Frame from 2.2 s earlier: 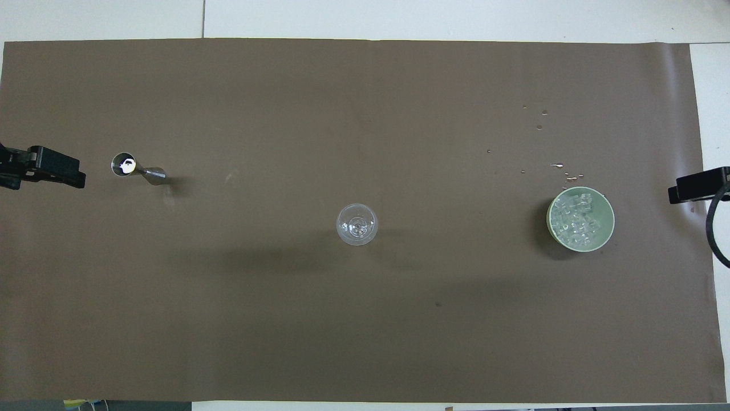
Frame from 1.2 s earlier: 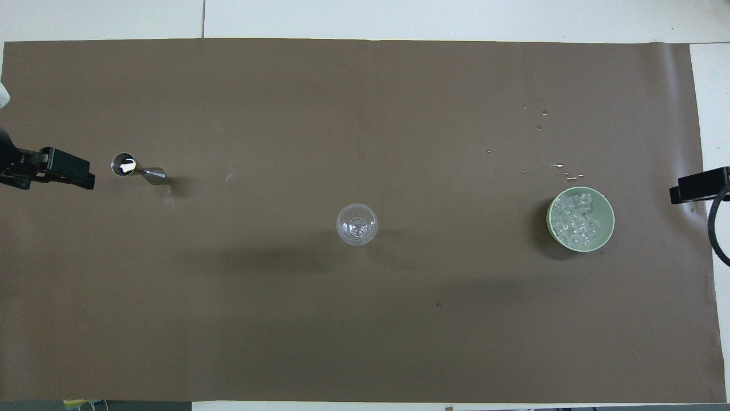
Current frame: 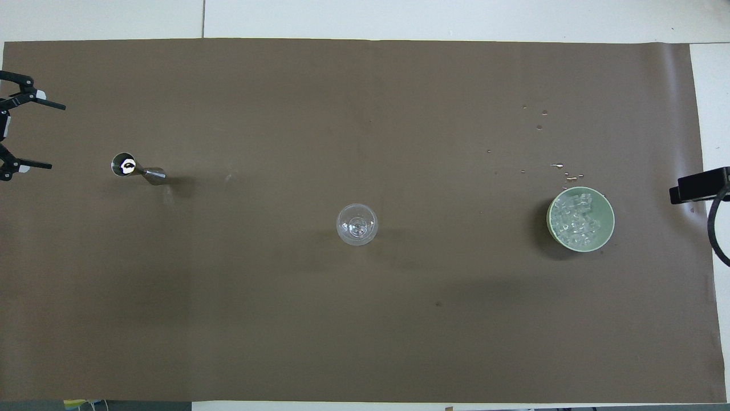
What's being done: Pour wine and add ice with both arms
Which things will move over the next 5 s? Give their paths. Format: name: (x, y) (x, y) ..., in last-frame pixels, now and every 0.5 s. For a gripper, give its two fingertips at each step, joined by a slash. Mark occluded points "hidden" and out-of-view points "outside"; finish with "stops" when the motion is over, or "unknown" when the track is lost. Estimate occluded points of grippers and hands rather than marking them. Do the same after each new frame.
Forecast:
steel jigger: (138, 169) (138, 169) (138, 169) (138, 169) (138, 169) (138, 169) (138, 169) (138, 169) (139, 169) (141, 160) (191, 178)
robot's left gripper: (60, 110)/(48, 164) (51, 119)/(47, 169) (82, 143)/(84, 186) (100, 165)/(107, 205) (118, 160)/(130, 192) (127, 158)/(141, 189) (136, 156)/(150, 187) (142, 160)/(153, 182) (147, 164)/(151, 173) (145, 151)/(149, 160) (198, 169)/(199, 181)
robot's right gripper: outside/(677, 195) outside/(677, 195) outside/(677, 195) outside/(675, 197) (683, 205)/(627, 207) (632, 215)/(586, 218) (604, 220)/(572, 224) (596, 223)/(569, 226) stops

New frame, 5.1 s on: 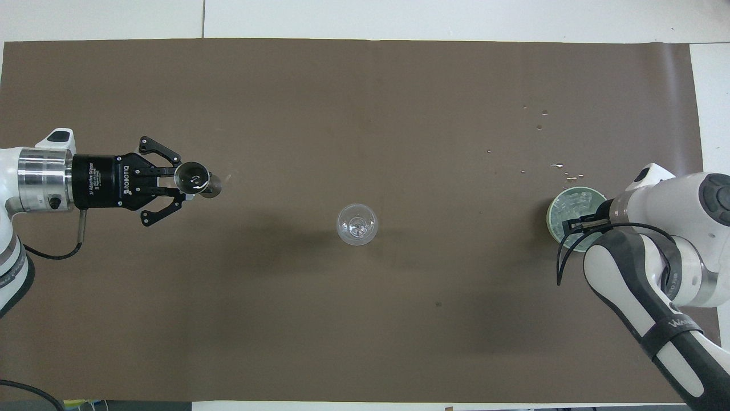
steel jigger: (197, 180) (275, 196) (311, 206) (327, 211) (331, 212) (329, 214) (334, 220) hidden hidden (332, 212) (281, 180)
clear ice cube: (571, 227) (571, 227) (571, 227) (571, 227) (581, 216) (592, 200) (580, 198) (573, 197) (564, 197) (546, 198) (462, 203)
robot's left gripper: (205, 173)/(206, 186) (274, 194)/(273, 206) (300, 202)/(300, 214) (314, 206)/(313, 218) (314, 201)/(313, 212) (311, 202)/(308, 213) (317, 204)/(312, 216) (318, 202)/(313, 213) (322, 203)/(317, 214) (316, 198)/(314, 210) (281, 173)/(279, 185)
robot's right gripper: (591, 223)/(567, 227) (590, 226)/(571, 229) (588, 226)/(573, 229) (585, 227)/(574, 229) (590, 217)/(579, 219) (608, 199)/(596, 202) (594, 202)/(580, 204) (584, 204)/(568, 204) (581, 204)/(566, 205) (565, 206)/(550, 206) (483, 204)/(468, 202)

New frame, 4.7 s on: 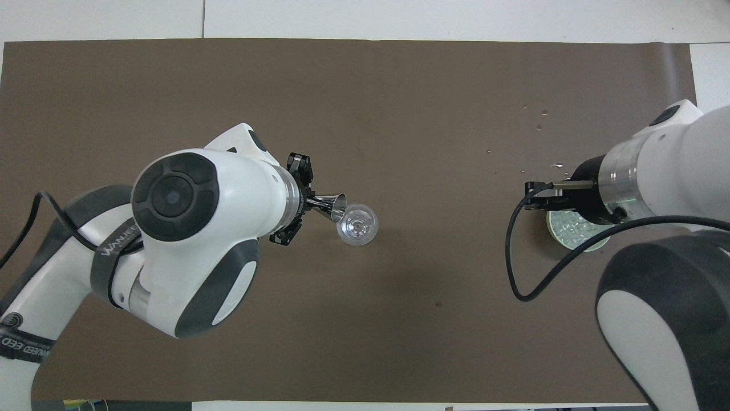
steel jigger: (325, 205) (248, 161) (163, 143) (126, 134) (124, 147) (128, 165) (131, 177) stops
clear ice cube: (527, 198) (412, 207) (338, 213) (327, 218) (326, 219) (345, 223) (357, 225) stops
robot's left gripper: (308, 192)/(306, 204) (238, 152)/(238, 165) (166, 140)/(168, 151) (133, 131)/(136, 141) (132, 143)/(135, 152) (141, 162)/(145, 170) (136, 168)/(143, 185) (116, 168)/(129, 207) (75, 166)/(74, 210) (43, 140)/(24, 185) (55, 144)/(15, 174)
robot's right gripper: (543, 203)/(528, 202) (440, 209)/(425, 207) (371, 217)/(357, 215) (364, 222)/(350, 220) (372, 224)/(344, 220) (450, 203)/(399, 191) (614, 197)/(556, 186) (722, 198)/(661, 192) outside/(688, 192) outside/(701, 198) outside/(708, 203)

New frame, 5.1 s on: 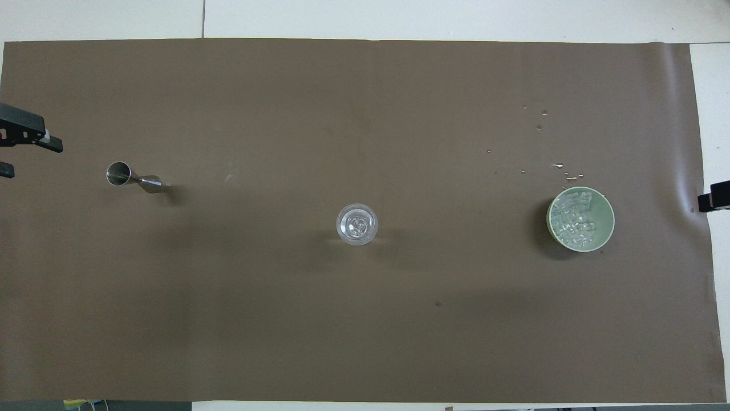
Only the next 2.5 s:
robot's left gripper: (57, 148)/(12, 171) (59, 154)/(0, 160) (41, 171)/outside (50, 180)/outside stops

